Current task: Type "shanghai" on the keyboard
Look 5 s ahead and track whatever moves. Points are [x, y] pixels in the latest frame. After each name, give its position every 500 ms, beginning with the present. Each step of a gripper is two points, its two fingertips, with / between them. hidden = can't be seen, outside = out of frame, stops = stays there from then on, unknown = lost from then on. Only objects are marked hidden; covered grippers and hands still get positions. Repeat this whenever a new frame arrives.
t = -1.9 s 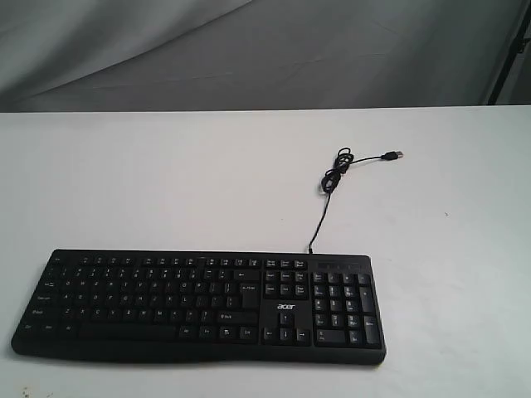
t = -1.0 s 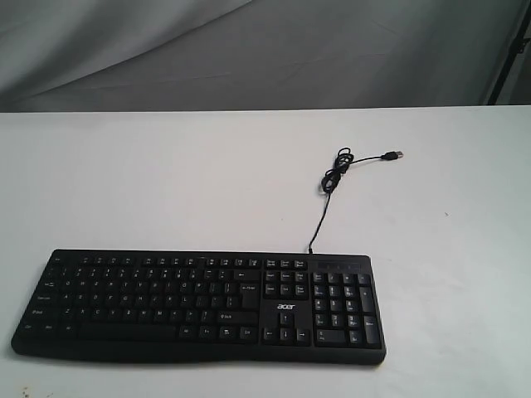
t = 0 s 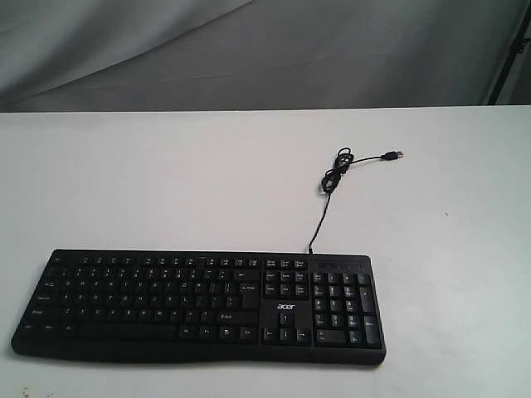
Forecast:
robot's right gripper: outside outside [310, 89]/[310, 89] outside [263, 93]/[263, 93] [216, 188]/[216, 188] [121, 218]/[121, 218] [90, 247]/[90, 247] [73, 273]/[73, 273] [67, 294]/[67, 294] [66, 292]/[66, 292]

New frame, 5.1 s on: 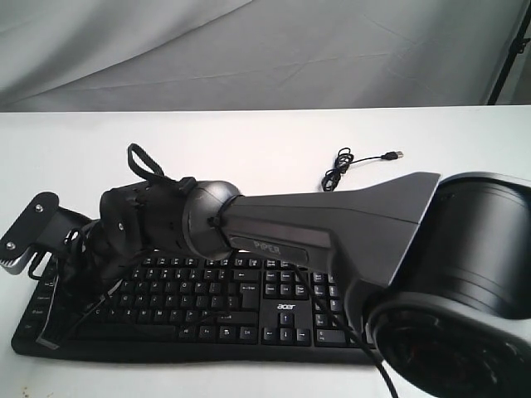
robot's right gripper: [66, 292]/[66, 292] [67, 293]/[67, 293] [71, 299]/[71, 299] [71, 298]/[71, 298] [83, 273]/[83, 273] [126, 278]/[126, 278] [125, 291]/[125, 291] [129, 300]/[129, 300] [130, 299]/[130, 299] [133, 296]/[133, 296] [133, 295]/[133, 295]

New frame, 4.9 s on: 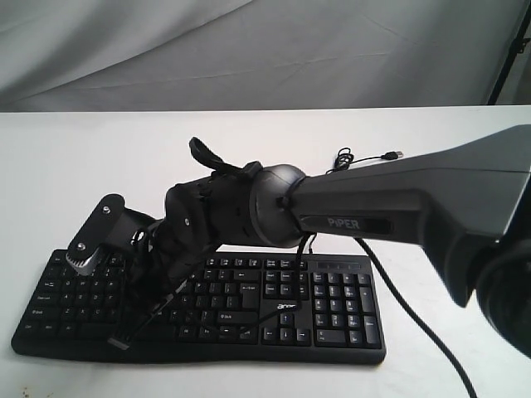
robot's right gripper: [133, 295]/[133, 295] [134, 297]/[134, 297] [135, 298]/[135, 298] [126, 290]/[126, 290] [95, 274]/[95, 274] [59, 284]/[59, 284] [51, 286]/[51, 286] [49, 283]/[49, 283] [53, 289]/[53, 289] [57, 295]/[57, 295] [56, 295]/[56, 295]

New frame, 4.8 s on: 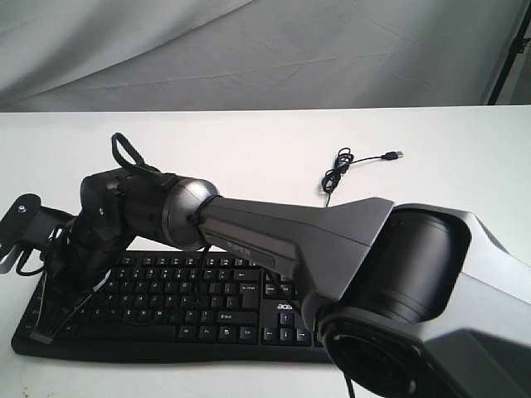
robot's right gripper: [56, 295]/[56, 295] [56, 294]/[56, 294] [70, 288]/[70, 288] [101, 294]/[101, 294] [132, 302]/[132, 302] [133, 303]/[133, 303] [134, 307]/[134, 307] [135, 312]/[135, 312] [135, 313]/[135, 313] [109, 286]/[109, 286] [112, 295]/[112, 295]

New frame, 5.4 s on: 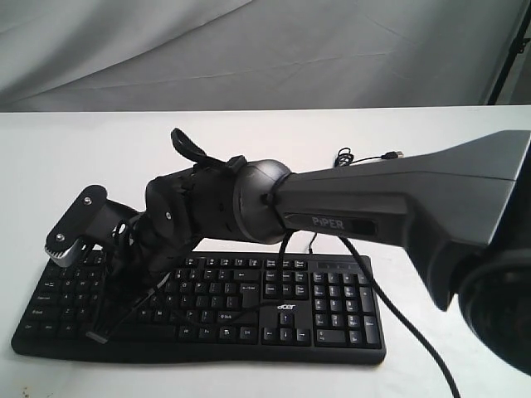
robot's right gripper: [116, 290]/[116, 290] [116, 289]/[116, 289] [118, 292]/[118, 292] [118, 292]/[118, 292] [119, 295]/[119, 295] [129, 295]/[129, 295] [132, 295]/[132, 295] [134, 298]/[134, 298] [111, 269]/[111, 269] [72, 255]/[72, 255] [65, 275]/[65, 275]

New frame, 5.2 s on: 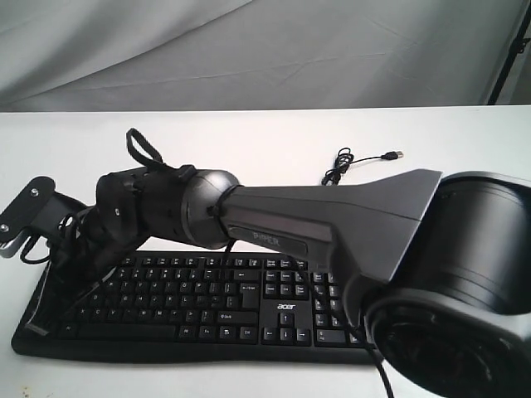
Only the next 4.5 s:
robot's right gripper: [59, 280]/[59, 280] [56, 285]/[56, 285] [52, 287]/[52, 287] [58, 294]/[58, 294] [57, 290]/[57, 290] [57, 291]/[57, 291] [59, 293]/[59, 293] [52, 279]/[52, 279] [121, 274]/[121, 274] [159, 274]/[159, 274]

